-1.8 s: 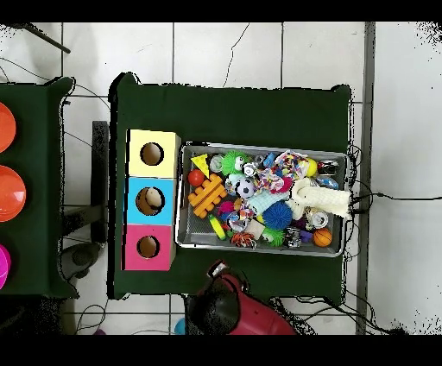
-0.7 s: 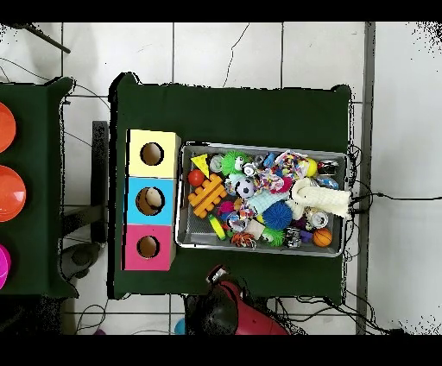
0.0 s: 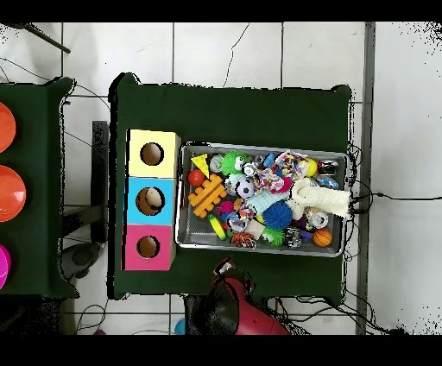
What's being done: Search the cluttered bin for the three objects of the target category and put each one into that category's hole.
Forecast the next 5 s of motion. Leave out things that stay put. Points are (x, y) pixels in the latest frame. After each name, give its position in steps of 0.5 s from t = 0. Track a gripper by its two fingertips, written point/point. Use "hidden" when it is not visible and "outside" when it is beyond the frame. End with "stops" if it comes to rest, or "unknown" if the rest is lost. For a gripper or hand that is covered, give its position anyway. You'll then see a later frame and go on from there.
gripper: (234, 261)/(244, 270) (234, 257)/(243, 266) (231, 261)/(239, 271) (229, 263)/(237, 272) (230, 259)/(238, 268) (224, 261)/(233, 270) (223, 259)/(232, 269) (227, 248)/(236, 258) (231, 237)/(240, 246) (234, 237)/(243, 247) (235, 234)/(244, 243)

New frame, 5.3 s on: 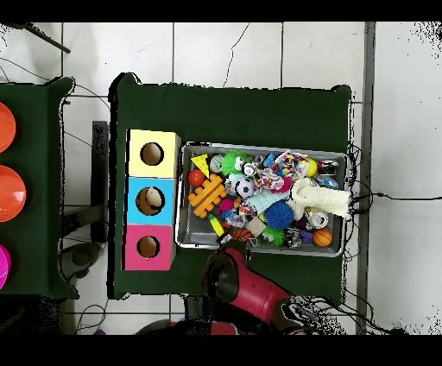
crushed blue and silver can: (235, 218) (231, 215) (232, 215) (233, 217) (233, 218) (233, 218) (233, 218) (233, 218) (233, 218) (230, 217) (224, 217)
gripper: (236, 231)/(244, 240) (237, 228)/(246, 237) (233, 230)/(242, 239) (228, 234)/(238, 243) (229, 233)/(239, 241) (233, 233)/(244, 240) (231, 230)/(243, 235) (228, 231)/(241, 233) (236, 226)/(249, 228) (232, 228)/(245, 228) (219, 227)/(232, 226)

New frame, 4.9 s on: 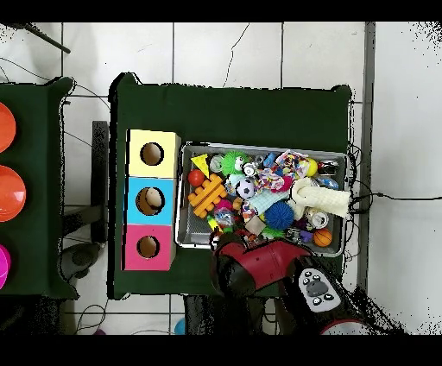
gripper: (219, 227)/(232, 226) (220, 228)/(233, 227) (222, 228)/(235, 227) (227, 227)/(239, 226) (227, 226)/(240, 225) (231, 226)/(244, 225) (233, 221)/(246, 221) (232, 211)/(246, 211) (233, 202)/(247, 202) (232, 202)/(245, 202) (229, 205)/(242, 205)

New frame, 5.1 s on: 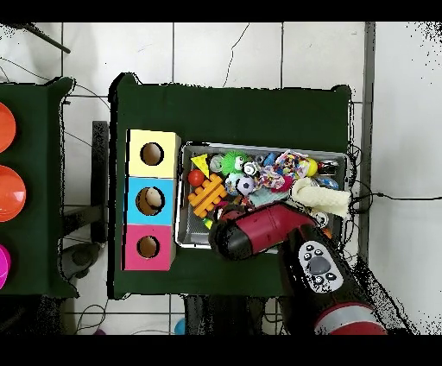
gripper: (229, 205)/(242, 204) (238, 201)/(251, 201) (247, 207)/(261, 207) (247, 210)/(260, 210) (247, 209)/(261, 210) (250, 206)/(264, 207) (244, 205)/(258, 206) (239, 204)/(252, 206) (238, 209)/(252, 210) (240, 211)/(254, 213) (241, 212)/(255, 214)

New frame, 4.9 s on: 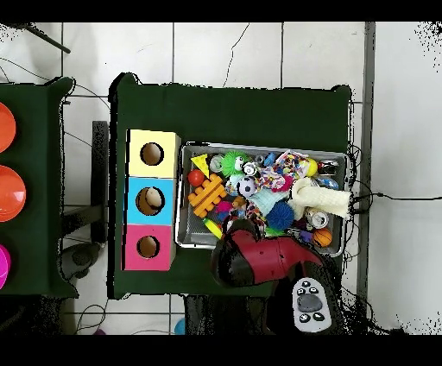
gripper: (241, 212)/(255, 214) (239, 212)/(253, 214) (239, 213)/(253, 215) (236, 214)/(249, 216) (230, 213)/(243, 215) (234, 212)/(248, 214) (240, 212)/(253, 215) (236, 212)/(249, 215) (233, 213)/(246, 215) (237, 218)/(250, 221) (240, 217)/(253, 220)

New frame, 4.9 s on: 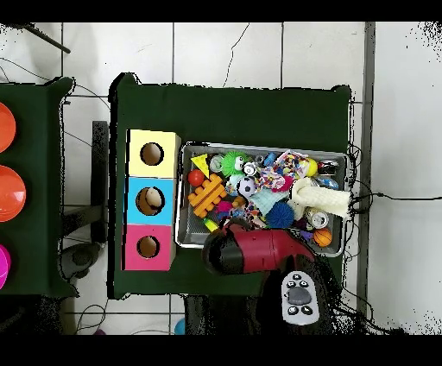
gripper: (240, 219)/(253, 222) (239, 211)/(253, 214) (238, 206)/(251, 209) (238, 201)/(251, 204) (237, 199)/(250, 202) (229, 202)/(242, 204) (224, 205)/(237, 207) (231, 206)/(244, 208) (239, 206)/(252, 209) stops

